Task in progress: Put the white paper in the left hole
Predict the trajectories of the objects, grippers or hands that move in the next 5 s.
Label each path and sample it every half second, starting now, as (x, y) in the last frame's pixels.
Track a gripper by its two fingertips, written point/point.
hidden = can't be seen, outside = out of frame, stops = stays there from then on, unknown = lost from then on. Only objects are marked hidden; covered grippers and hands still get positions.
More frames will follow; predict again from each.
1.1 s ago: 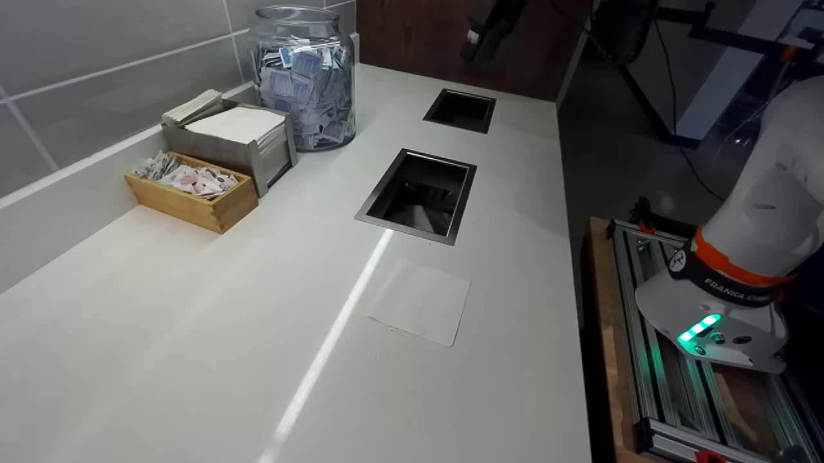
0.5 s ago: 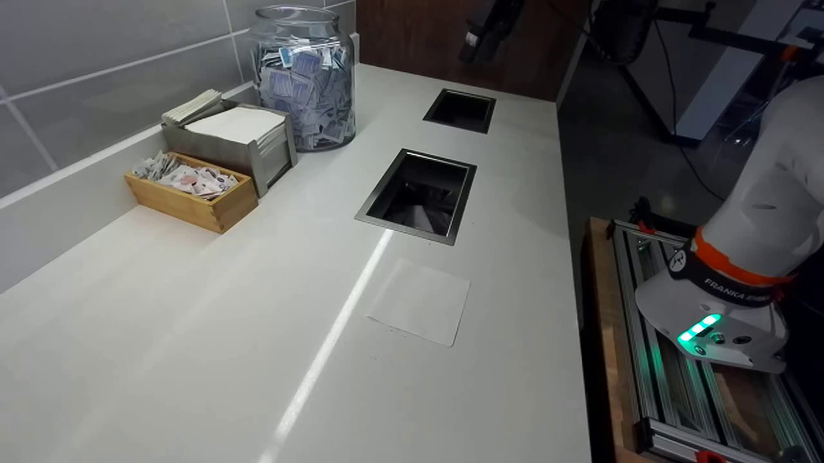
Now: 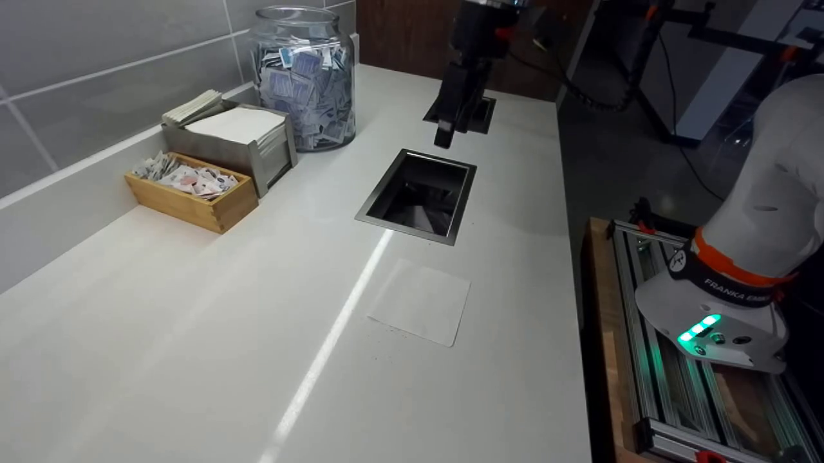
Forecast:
white paper napkin: (422, 301) (422, 301) (422, 301) (422, 301) (422, 301) (422, 301) (422, 301) (417, 300) (411, 296) (411, 265) (419, 184)
gripper: (459, 130)/(443, 144) (459, 180)/(439, 206) (453, 188)/(433, 217) (438, 235)/(422, 272) (431, 254)/(416, 293) (425, 261)/(412, 302) (425, 266)/(415, 308) (419, 277)/(413, 303) (410, 289)/(410, 290) (402, 265)/(401, 266) (413, 171)/(413, 171)

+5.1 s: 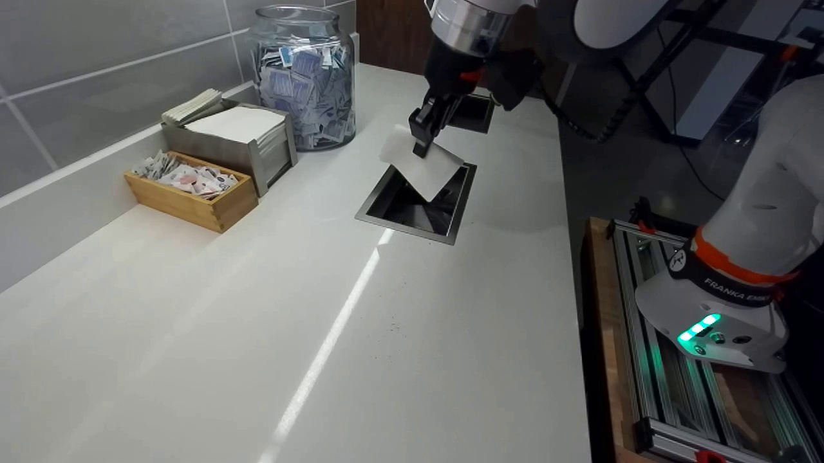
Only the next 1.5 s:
gripper: (419, 155)/(419, 155) (422, 133)/(421, 133) (427, 125)/(413, 134) (435, 121)/(406, 137)

